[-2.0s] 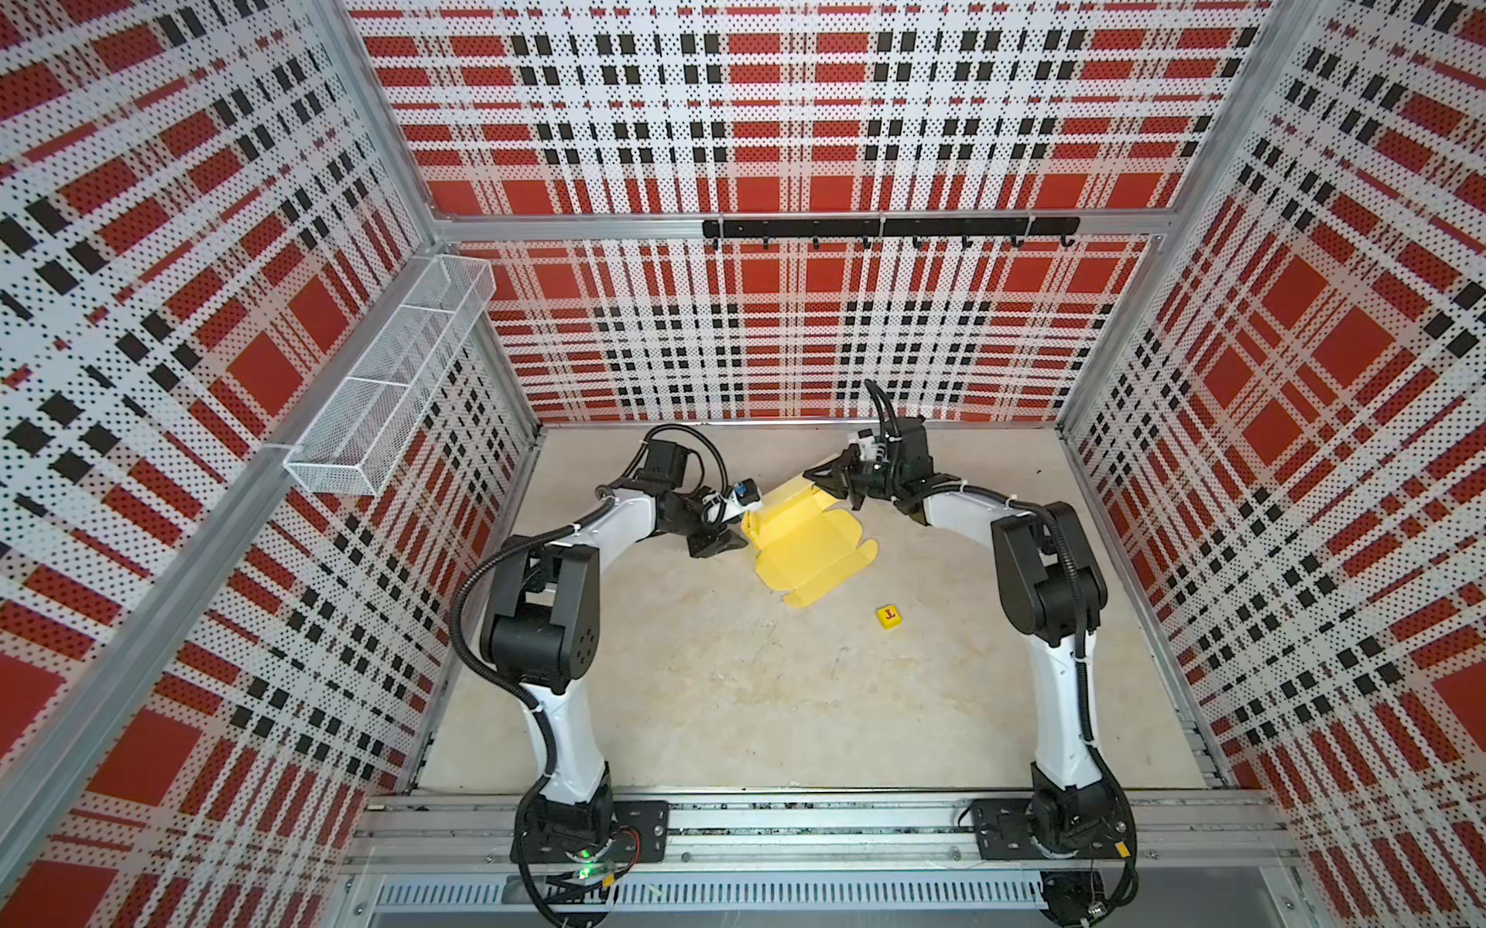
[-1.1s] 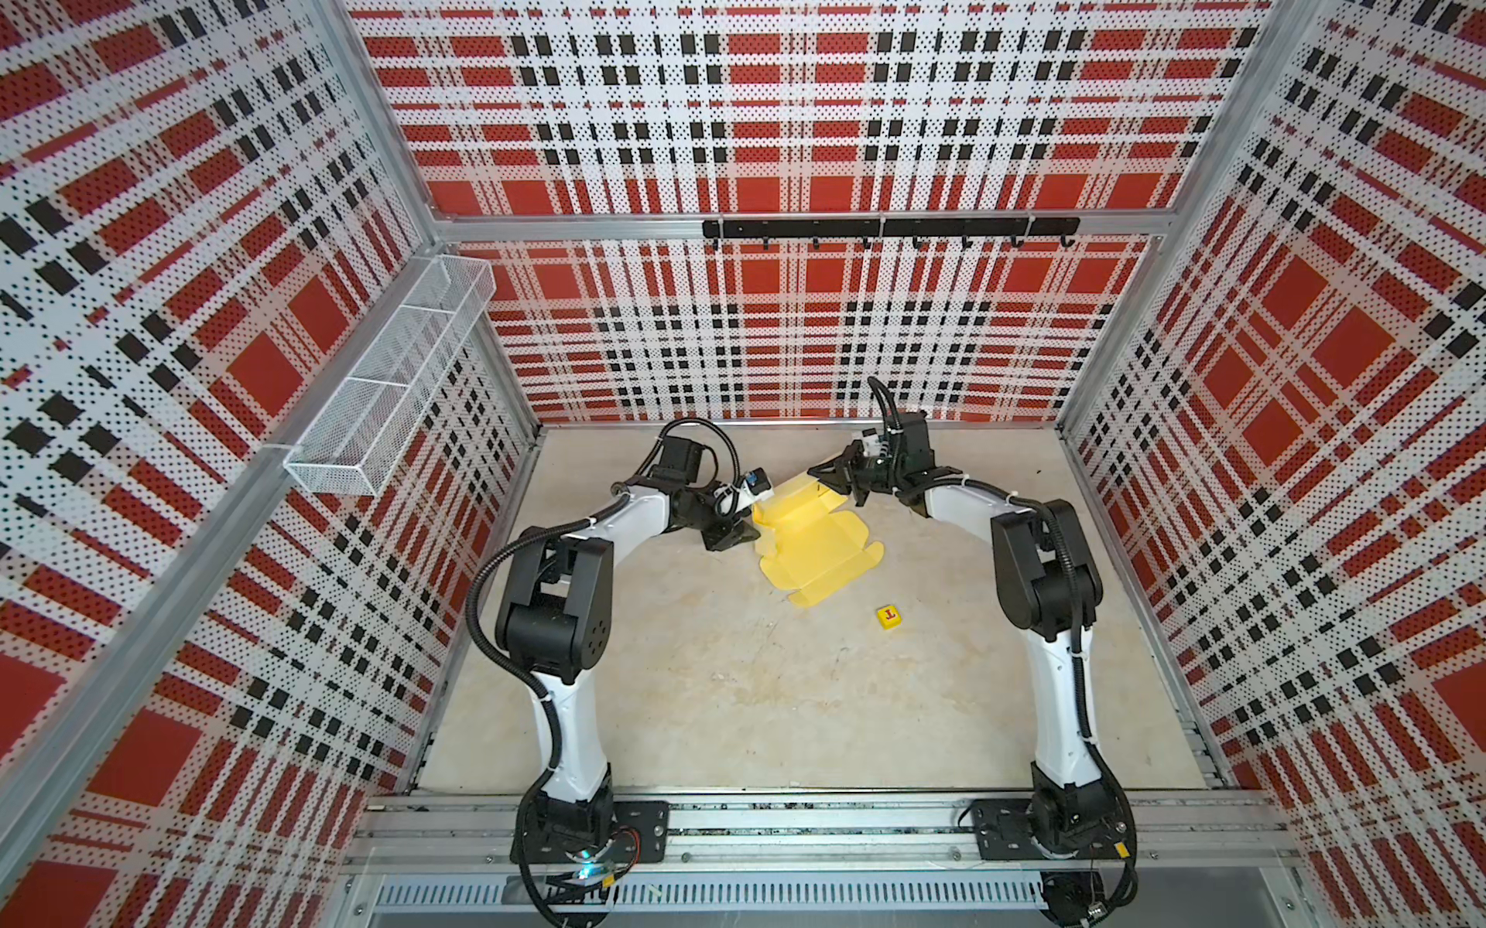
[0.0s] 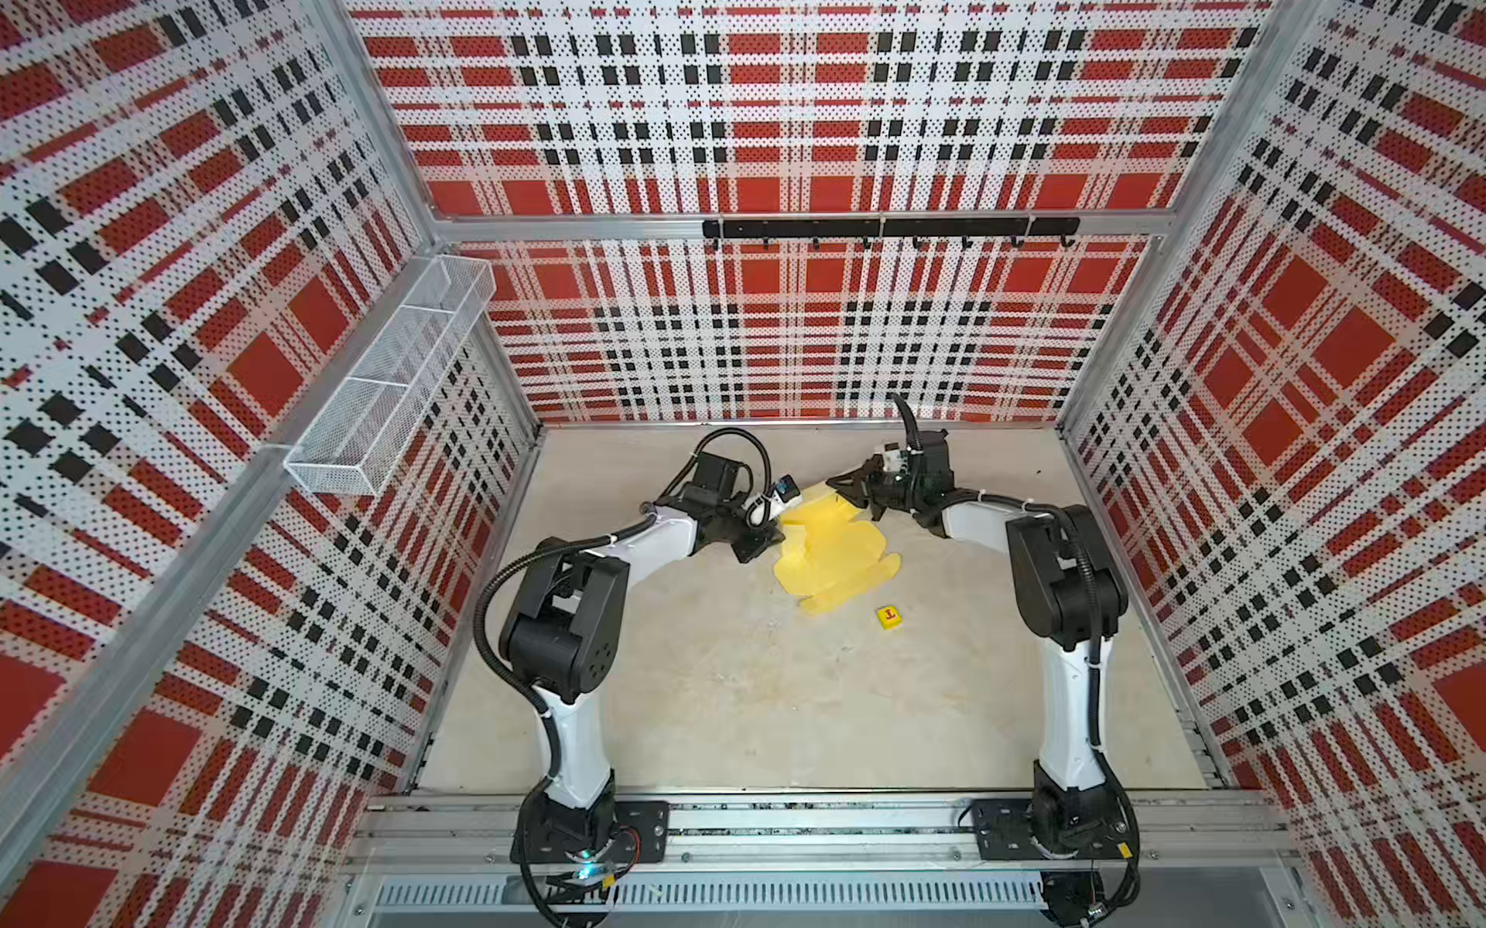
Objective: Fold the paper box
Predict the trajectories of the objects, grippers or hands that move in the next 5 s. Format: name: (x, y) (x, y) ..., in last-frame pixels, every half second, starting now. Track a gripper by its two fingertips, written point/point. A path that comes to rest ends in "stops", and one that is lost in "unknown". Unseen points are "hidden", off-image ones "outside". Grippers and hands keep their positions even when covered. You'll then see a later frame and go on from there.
yellow paper box: (833, 548) (846, 553) (848, 557) (853, 558) (854, 564) (854, 571) (855, 574) (857, 579) (856, 586) stops
robot's left gripper: (777, 526)/(784, 539) (789, 528)/(799, 541) (791, 530)/(802, 542) (800, 521)/(811, 531) (800, 529)/(813, 540) (800, 535)/(815, 546) (803, 547)/(817, 557) stops
robot's right gripper: (826, 483)/(826, 483) (844, 489)/(844, 489) (849, 493)/(849, 493) (858, 493)/(858, 493) (862, 503)/(862, 503) (866, 512)/(866, 512) (866, 518)/(866, 518) (871, 525)/(871, 525) (871, 532)/(872, 533) stops

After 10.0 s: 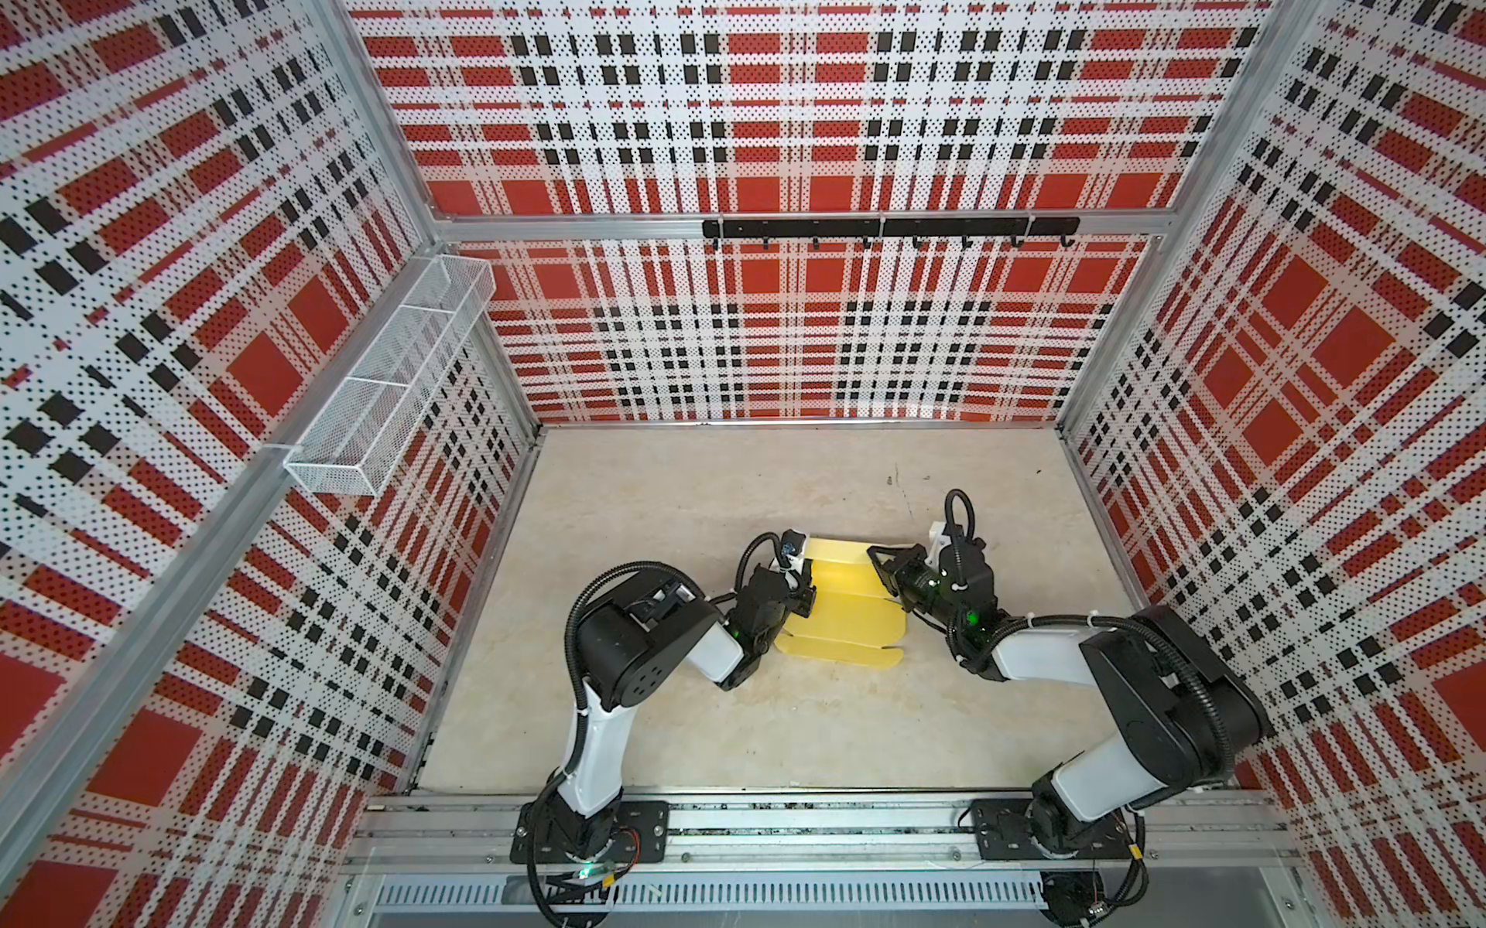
yellow paper box: (845, 601) (847, 603) (847, 604) (842, 611) (830, 608) (795, 588) (727, 572) (711, 607) (712, 627) (717, 636) (719, 641)
robot's left gripper: (803, 554)/(813, 558) (800, 557)/(818, 565) (805, 559)/(813, 562) (811, 559)/(814, 560) (811, 555)/(813, 556) (776, 510)/(779, 512) (715, 502)/(717, 503) (718, 539)/(720, 541) (721, 565)/(723, 568) stops
robot's right gripper: (869, 552)/(869, 552) (871, 549)/(871, 549) (872, 545)/(872, 545) (877, 562)/(882, 573) (849, 608)/(861, 621) (851, 491)/(866, 502) (801, 483)/(820, 490) (743, 507)/(760, 512) (725, 534)/(743, 538) (719, 544)/(735, 548) (718, 555)/(735, 559)

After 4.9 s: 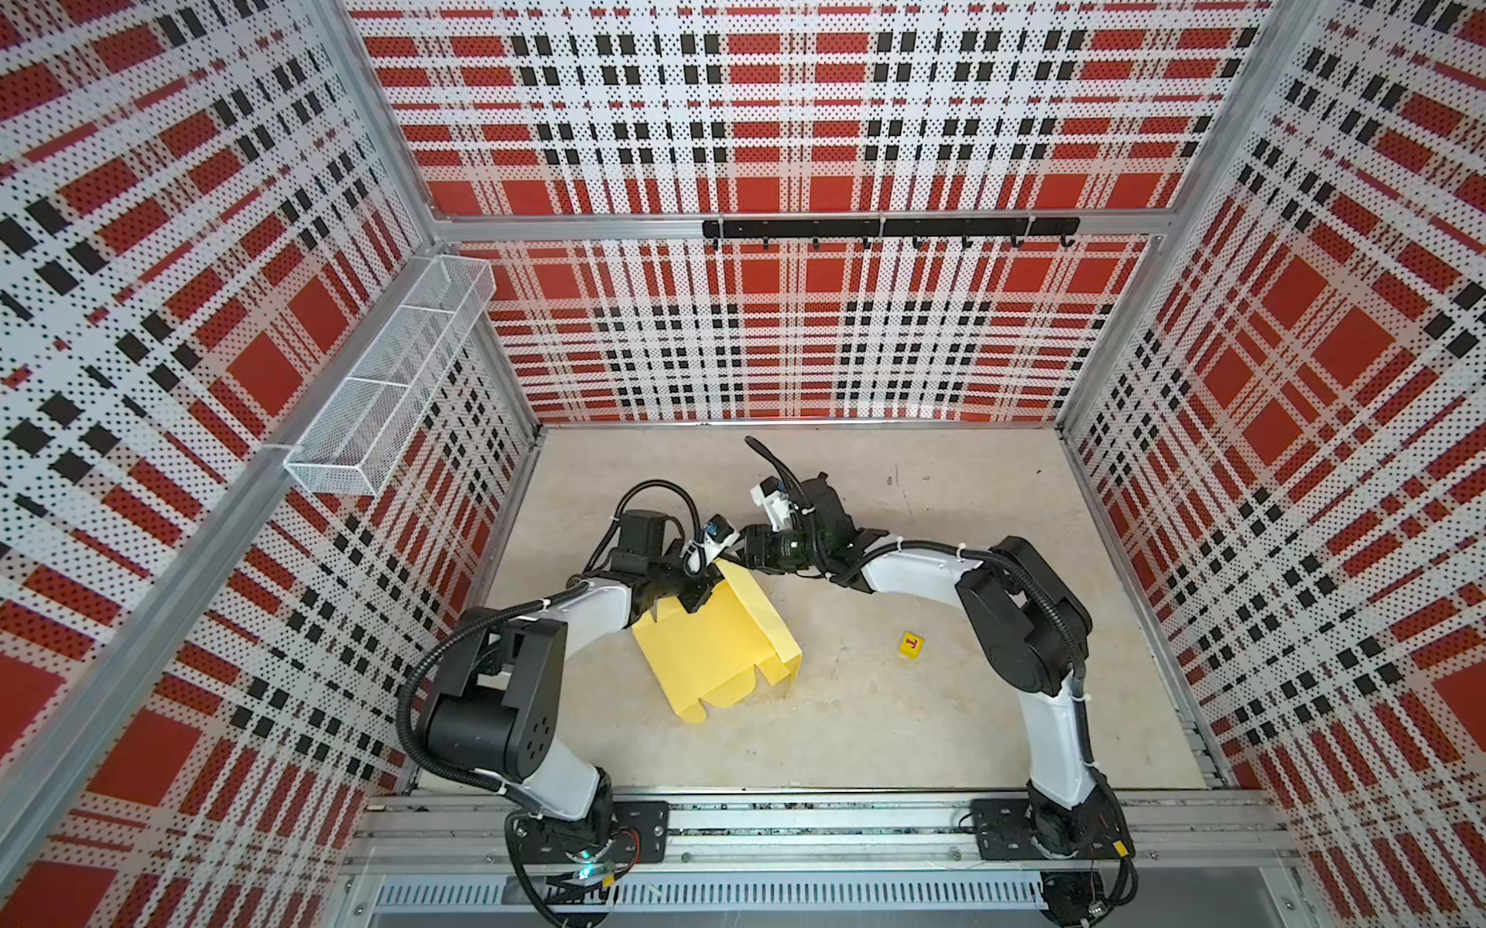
yellow paper box: (717, 640) (727, 647) (710, 636) (705, 631) (713, 633) (713, 633) (722, 634) (736, 635) (740, 636) (734, 636) (747, 636)
robot's left gripper: (728, 568)/(731, 573) (729, 571)/(738, 586) (721, 567)/(731, 582) (723, 557)/(733, 574) (705, 551)/(712, 575) (728, 557)/(730, 580) (744, 555)/(746, 573) (753, 563)/(754, 572) (762, 563)/(764, 575) stops
robot's right gripper: (717, 553)/(733, 557) (724, 558)/(740, 563) (734, 552)/(748, 557) (736, 551)/(750, 556) (748, 540)/(766, 548) (747, 551)/(763, 558) (755, 554)/(769, 560) (759, 553)/(772, 558) (762, 556)/(777, 563) stops

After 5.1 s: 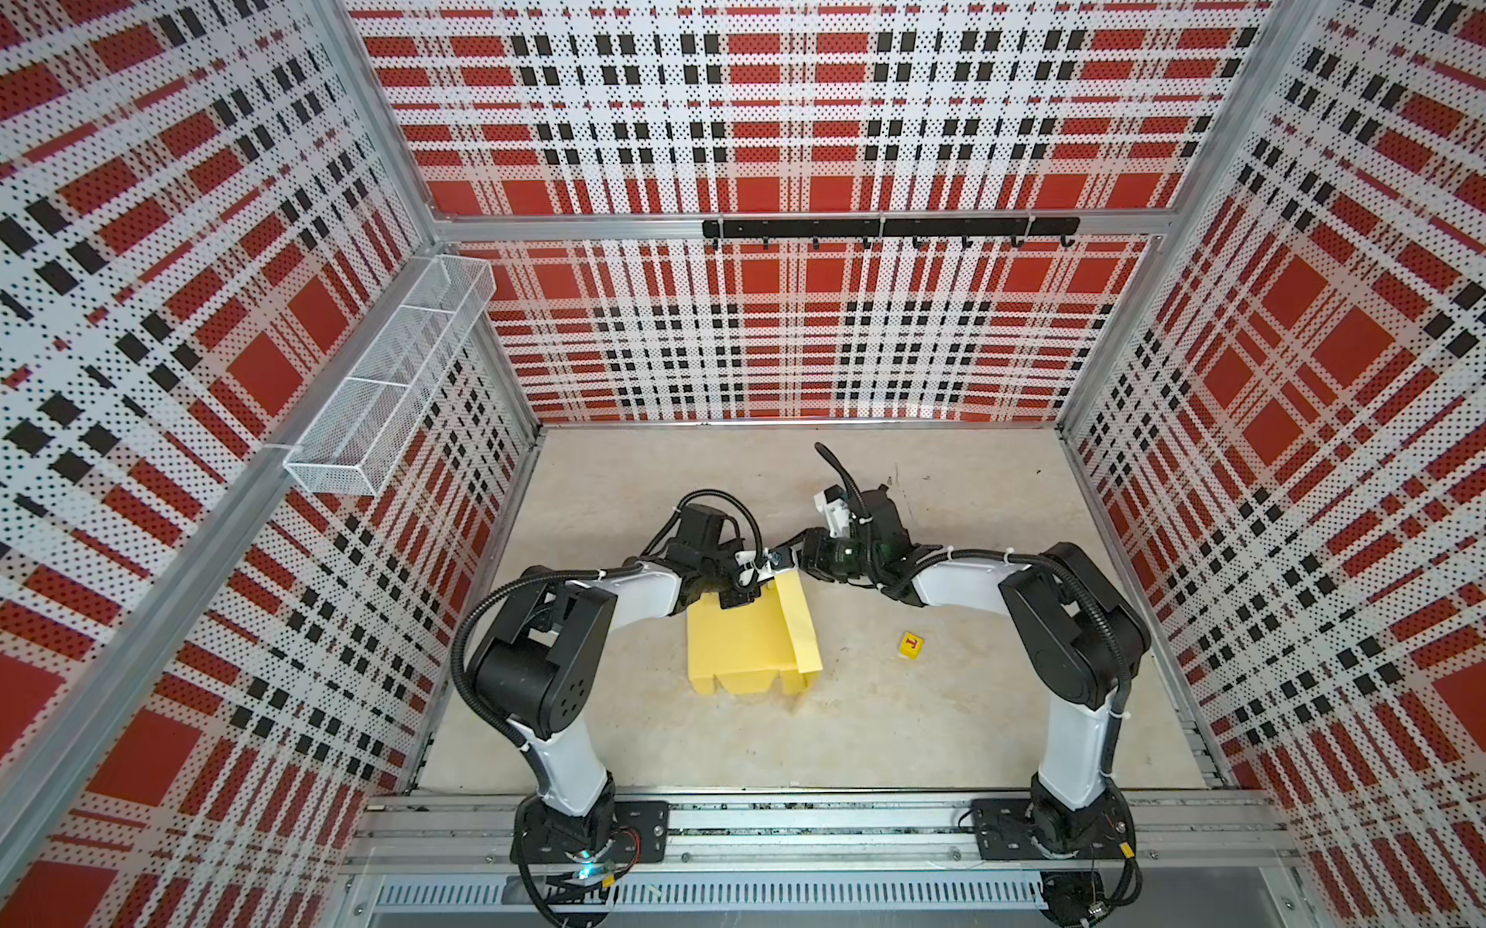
yellow paper box: (752, 636) (764, 640) (720, 626) (713, 626) (713, 619) stops
robot's left gripper: (773, 571)/(774, 577) (778, 574)/(779, 578) (753, 561)/(753, 563) (762, 572)/(758, 579) (771, 588)/(761, 601) (803, 547)/(788, 574) (765, 444)/(783, 496) (661, 464)/(709, 494) (642, 467)/(693, 484) stops
robot's right gripper: (775, 553)/(787, 560) (793, 546)/(808, 556) (857, 517)/(875, 527) (903, 548)/(923, 561) (920, 558)/(940, 571) (911, 562)/(933, 574) (862, 561)/(886, 564) (792, 574)/(814, 568) (770, 590)/(787, 581) stops

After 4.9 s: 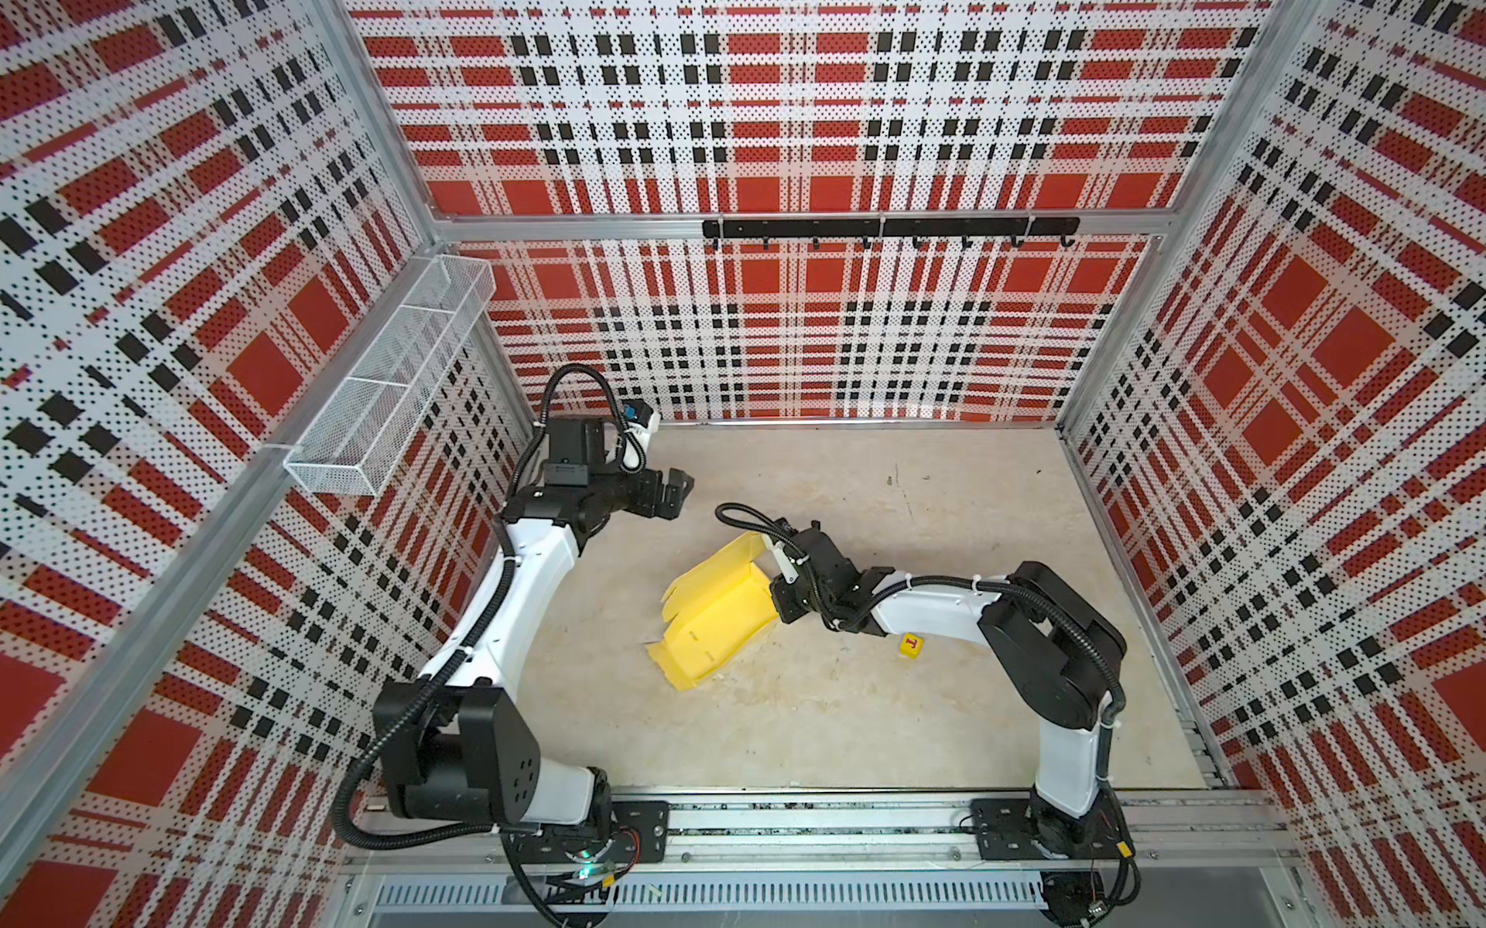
yellow paper box: (717, 610) (724, 606) (785, 576) (816, 566) (818, 568) (819, 571) (815, 571) (815, 569) (820, 550) stops
robot's left gripper: (639, 468)/(690, 483) (638, 470)/(689, 483) (640, 470)/(690, 483) (674, 489)/(719, 504) (704, 536)/(738, 544) (743, 557)/(743, 557) (752, 553)/(752, 553) stops
robot's right gripper: (772, 588)/(778, 584) (780, 584)/(783, 582) (846, 577)/(849, 576) (877, 584)/(894, 582) (873, 570)/(899, 567) (875, 582)/(900, 581) (869, 579)/(887, 579) (875, 578)/(879, 578) (878, 564)/(880, 564) stops

